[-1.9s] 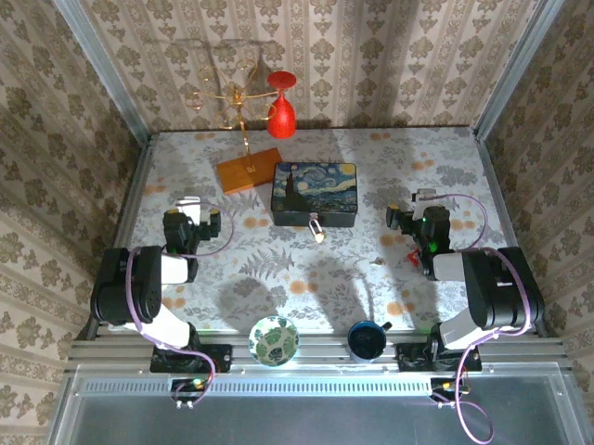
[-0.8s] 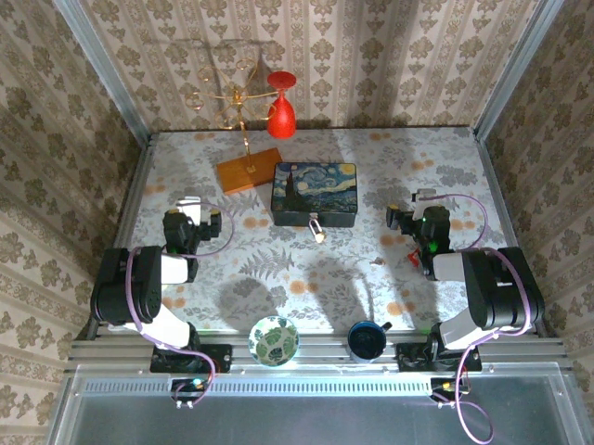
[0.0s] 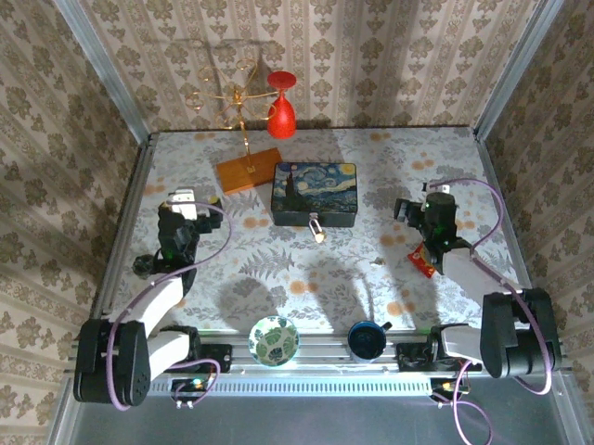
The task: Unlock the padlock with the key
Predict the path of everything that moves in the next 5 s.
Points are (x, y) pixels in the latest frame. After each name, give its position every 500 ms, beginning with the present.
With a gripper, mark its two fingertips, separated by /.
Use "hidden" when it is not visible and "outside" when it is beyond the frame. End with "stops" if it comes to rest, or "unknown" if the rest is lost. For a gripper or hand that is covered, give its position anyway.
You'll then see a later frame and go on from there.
Starry Night tin box: (315, 194) (315, 194) (315, 194) (315, 194) (313, 195) (306, 202) (289, 205) stops
brass padlock: (316, 231) (316, 231) (316, 231) (316, 231) (316, 232) (316, 235) (308, 238) stops
robot's left gripper: (177, 200)/(212, 198) (214, 208)/(246, 206) (238, 195)/(266, 190) (258, 186)/(275, 182) (269, 192)/(278, 190) (265, 206)/(273, 204) (247, 220)/(256, 217) (249, 221)/(263, 217) (232, 220)/(262, 212) (239, 214)/(270, 207) (247, 213)/(277, 208)
robot's right gripper: (404, 200)/(437, 205) (381, 210)/(415, 213) (361, 222)/(391, 227) (344, 186)/(368, 193) (342, 188)/(355, 192) (336, 190)/(347, 193) (313, 188)/(324, 190) (315, 187)/(331, 188) (370, 219)/(387, 222) (386, 264)/(400, 268) (376, 262)/(386, 265)

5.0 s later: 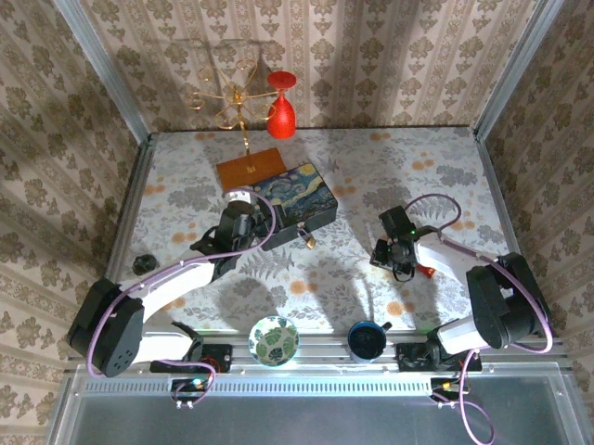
small metal key: (377, 261) (377, 261) (377, 261) (375, 256) (363, 237) (358, 236) (357, 234) (356, 232) (355, 238) (354, 245) (354, 251)
robot's left gripper: (247, 213)/(277, 208) (247, 213)/(277, 208) (247, 213)/(277, 208) (250, 211)/(280, 208) (280, 205)/(302, 215) (331, 229)/(346, 245) (349, 222)/(360, 236) (351, 222)/(353, 225) (348, 220)/(348, 221) (328, 206)/(329, 206) (301, 192)/(316, 203)
robot's right gripper: (376, 261)/(386, 265) (379, 262)/(386, 265) (380, 260)/(383, 261) (378, 252)/(379, 252) (364, 230)/(364, 230) (360, 229)/(360, 229) (358, 225)/(359, 226) (358, 224)/(358, 224) (357, 222)/(357, 222) (363, 211)/(374, 217) (359, 244)/(370, 246)

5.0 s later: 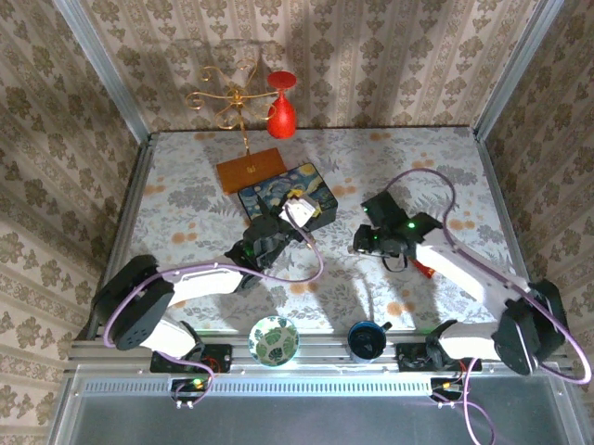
small metal key: (354, 251) (354, 251) (354, 251) (354, 251) (353, 251) (352, 251) (351, 250) (345, 245) (340, 240) (335, 230) (330, 220)
robot's left gripper: (302, 192)/(316, 203) (273, 194)/(305, 211) (273, 197)/(305, 214) (274, 198)/(305, 214) (274, 198)/(306, 215) (276, 199)/(307, 216) (276, 199)/(307, 216) (276, 199)/(307, 216) (269, 199)/(301, 213) (290, 205)/(313, 223) (314, 209)/(328, 223)
robot's right gripper: (359, 243)/(370, 245) (351, 252)/(360, 253) (348, 245)/(356, 247) (348, 246)/(355, 248) (351, 249)/(361, 251) (351, 249)/(358, 251) (349, 246)/(356, 248) (351, 247)/(352, 247) (345, 237)/(346, 237) (324, 210)/(325, 210) (317, 198)/(317, 198)

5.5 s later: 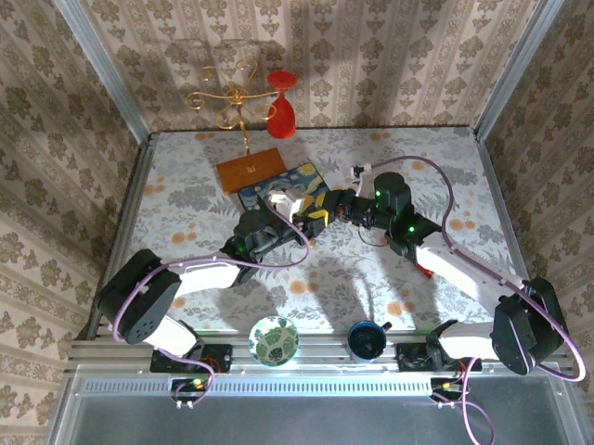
small metal key: (325, 210) (323, 210) (323, 212) (321, 211) (313, 224) (305, 237) (303, 240) (303, 237) (309, 220) stops
robot's left gripper: (314, 199)/(327, 211) (317, 200)/(324, 206) (319, 204)/(320, 205) (305, 217)/(305, 217) (298, 242)/(298, 242) (298, 252)/(298, 253) (298, 252)/(298, 253) (291, 240)/(293, 251) (282, 211)/(287, 223) (297, 207)/(299, 215) (304, 214)/(306, 223)
robot's right gripper: (318, 200)/(318, 200) (317, 201)/(317, 201) (320, 202)/(320, 202) (323, 200)/(333, 201) (314, 219)/(319, 215) (300, 239)/(304, 233) (297, 244)/(299, 241) (303, 239)/(303, 239) (315, 214)/(316, 214) (316, 211)/(316, 211) (313, 215)/(313, 215)

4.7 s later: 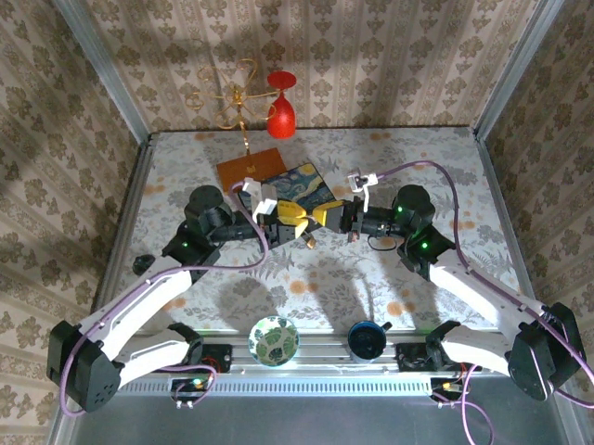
robot's left gripper: (305, 213)/(307, 222) (304, 217)/(306, 227) (301, 213)/(302, 229) (297, 214)/(298, 227) (301, 222)/(301, 230) (302, 229)/(302, 229) (304, 233)/(304, 233) (304, 233)/(304, 233) (309, 226)/(309, 226) (310, 224)/(310, 225) (306, 220)/(306, 220)
robot's right gripper: (314, 213)/(314, 213) (312, 217)/(312, 217) (309, 219)/(309, 219) (308, 221)/(308, 221) (308, 223)/(308, 223) (308, 223)/(308, 223) (309, 217)/(315, 209) (324, 208)/(332, 209) (311, 220)/(315, 224) (307, 217)/(309, 220) (312, 216)/(313, 217)

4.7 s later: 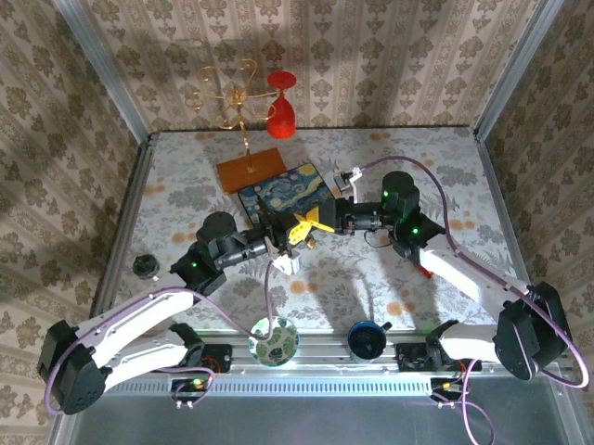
small metal key: (304, 219) (310, 219) (310, 219) (313, 219) (321, 220) (329, 221) (343, 227) (360, 236) (371, 237) (376, 237) (377, 237)
robot's left gripper: (309, 222)/(309, 223) (304, 218)/(304, 219) (304, 218)/(304, 219) (304, 218)/(304, 218) (301, 206)/(304, 234) (263, 179)/(287, 206) (274, 214)/(303, 218) (286, 237)/(313, 235) (293, 239)/(317, 231) (287, 242)/(307, 235) (290, 244)/(305, 239)
robot's right gripper: (307, 218)/(308, 220) (313, 216)/(314, 218) (313, 216)/(314, 218) (312, 216)/(312, 217) (314, 214)/(314, 215) (335, 217)/(335, 217) (352, 231)/(352, 231) (366, 236)/(366, 236) (380, 237)/(380, 237) stops

